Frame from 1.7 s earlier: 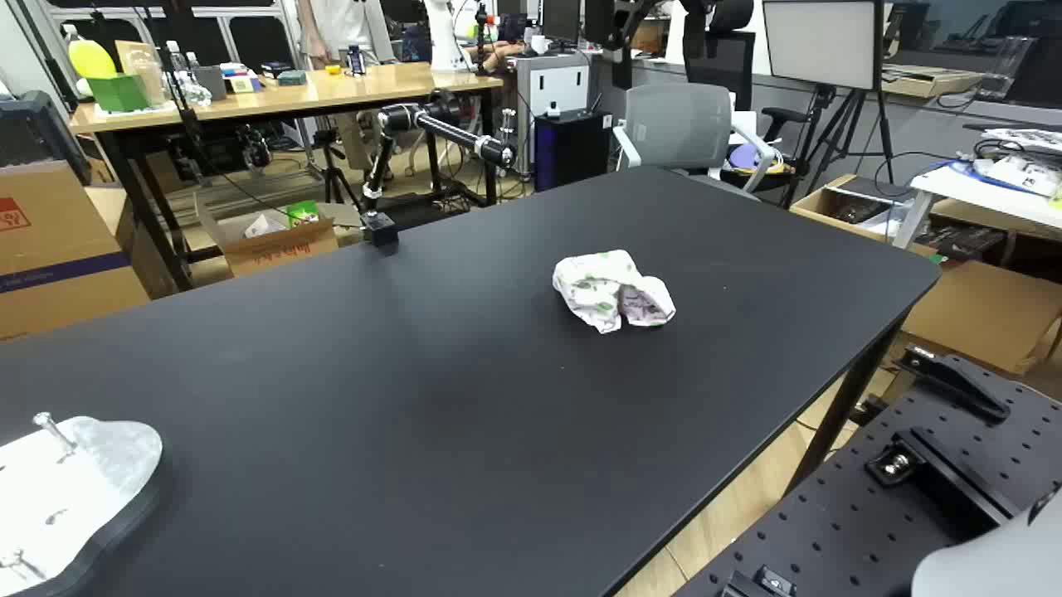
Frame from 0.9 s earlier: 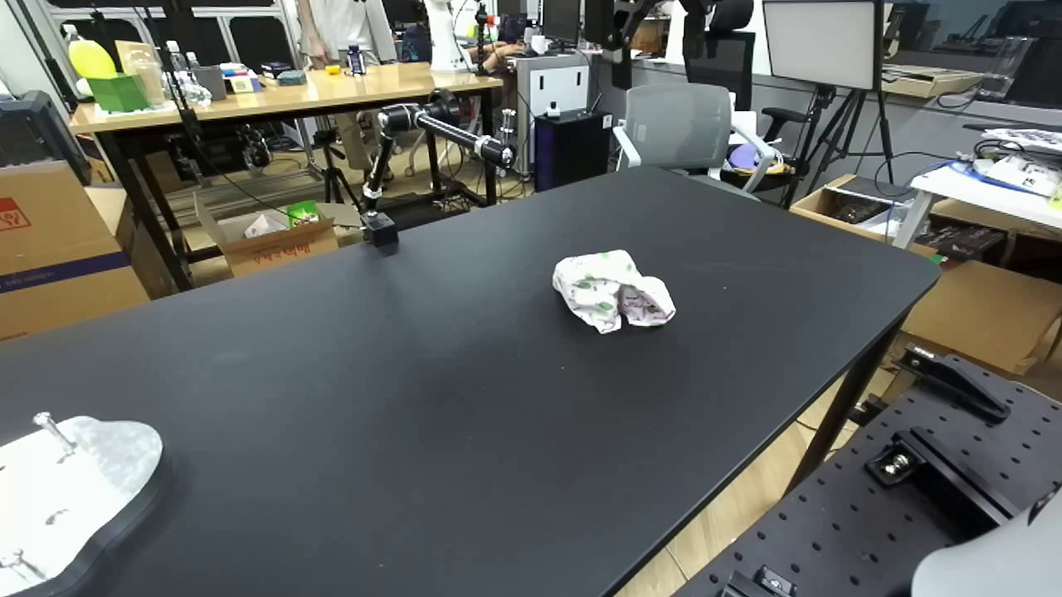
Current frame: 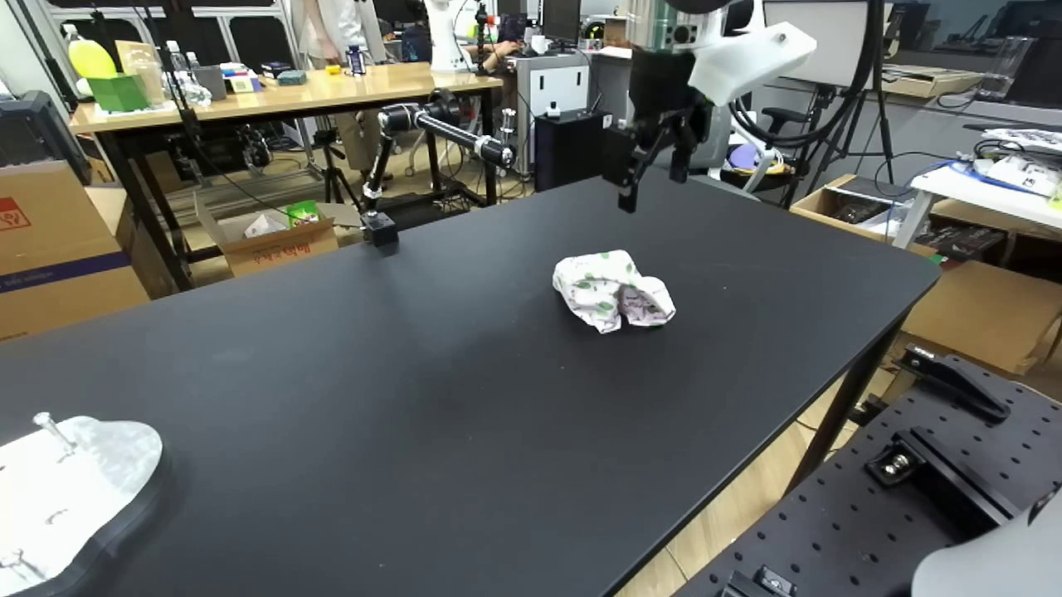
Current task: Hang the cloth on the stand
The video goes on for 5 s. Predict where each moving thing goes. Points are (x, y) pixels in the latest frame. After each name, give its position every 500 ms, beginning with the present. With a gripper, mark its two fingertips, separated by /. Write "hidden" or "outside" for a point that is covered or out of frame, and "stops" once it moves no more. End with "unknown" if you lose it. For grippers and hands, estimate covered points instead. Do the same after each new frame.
white floral cloth: (612, 290) (612, 290) (612, 290) (612, 289) (608, 276) (587, 212) (541, 95) (524, 73) (523, 95) (521, 126) (508, 123)
gripper: (673, 178)/(629, 206) (653, 229)/(636, 259) (632, 252)/(641, 280) (631, 262)/(638, 274) (626, 249)/(626, 249) (593, 165)/(593, 166) (546, 33)/(545, 34) outside (520, 31)/(519, 32) (521, 69)/(520, 70) (497, 66)/(496, 67)

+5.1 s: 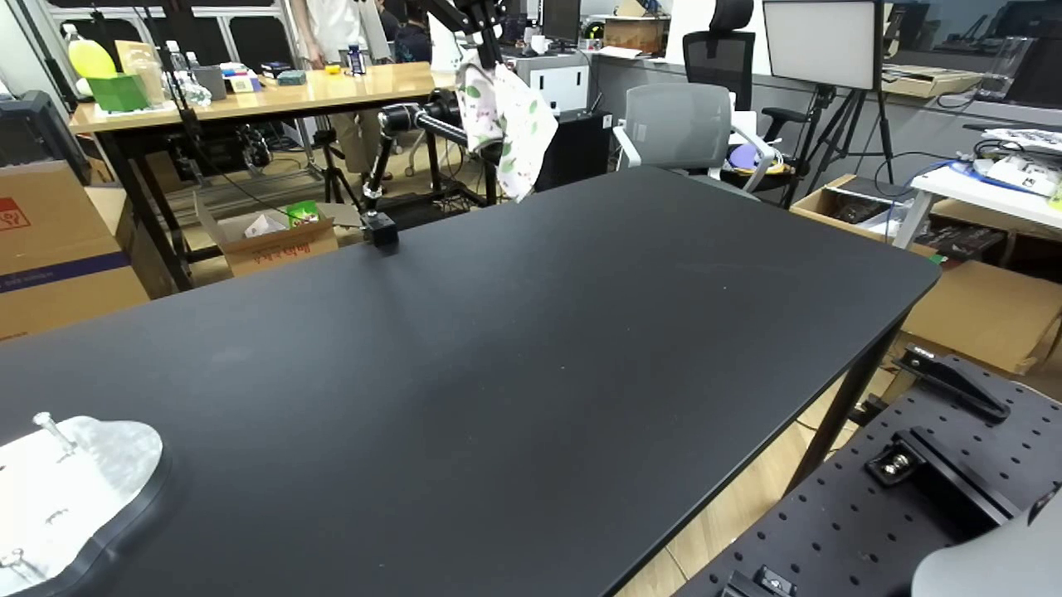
white floral cloth: (506, 123) (500, 130) (507, 139) (513, 145) (513, 146) (512, 149) (524, 196) (538, 295) stops
gripper: (493, 65)/(491, 66) (488, 73)/(486, 74) (495, 86)/(494, 86) (480, 108)/(479, 108) (473, 116)/(471, 117) (467, 105)/(449, 113) (449, 53)/(402, 75) (433, 27)/(375, 54) (422, 19)/(364, 45) (452, 40)/(394, 65) (440, 57)/(384, 83)

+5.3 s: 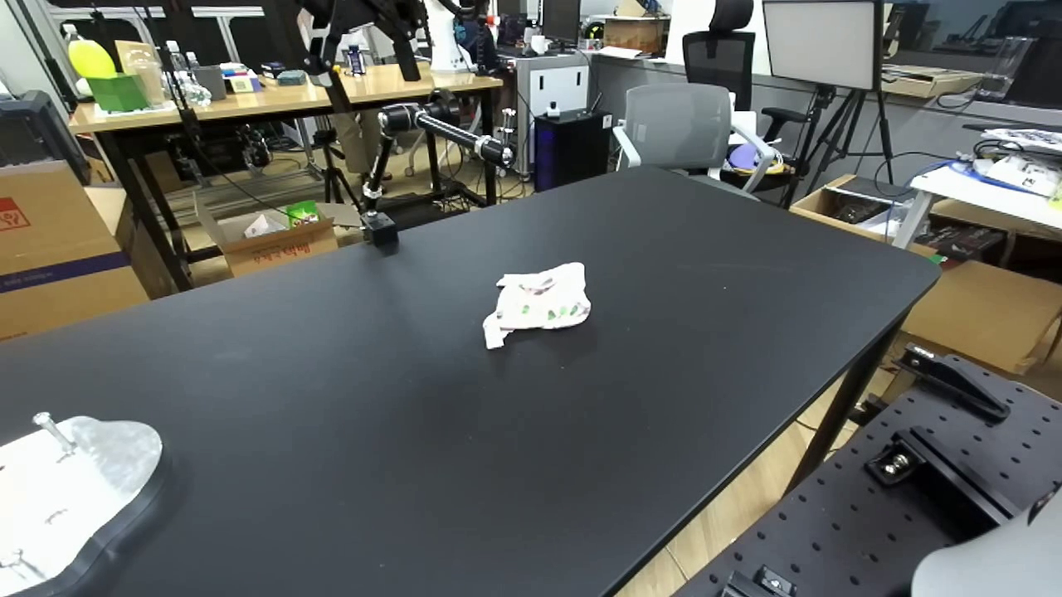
gripper: (409, 81)/(348, 110) (419, 99)/(353, 134) (418, 106)/(353, 142) (445, 139)/(394, 183) (526, 204)/(477, 244) (528, 215)/(480, 254) (549, 234)/(502, 270) (585, 250)/(536, 279) (586, 270)/(535, 293) (576, 271)/(546, 284) (555, 266)/(552, 268)

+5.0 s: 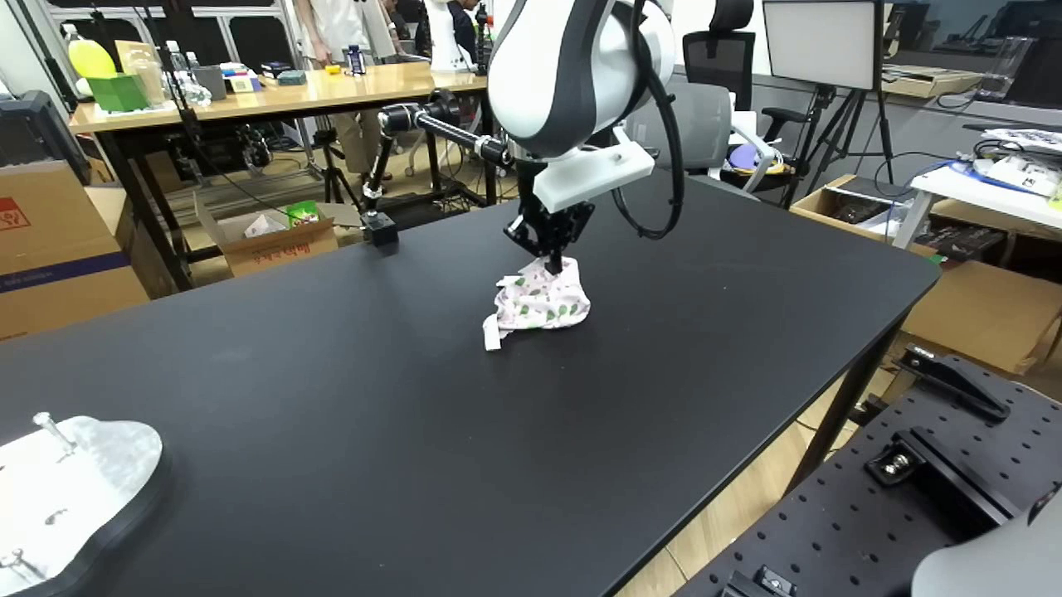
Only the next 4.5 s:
white floral cloth: (539, 300) (533, 262) (525, 197) (515, 174) (501, 146) (502, 148) (502, 151) (502, 158) (501, 177) (501, 177)
gripper: (555, 266)/(552, 268) (535, 191)/(534, 191) (515, 80)/(514, 80) (499, 12)/(498, 12) outside (464, 4)/(463, 4) (465, 31)/(464, 31) (476, 40)/(464, 42) (492, 31)/(448, 42) (494, 25)/(437, 39)

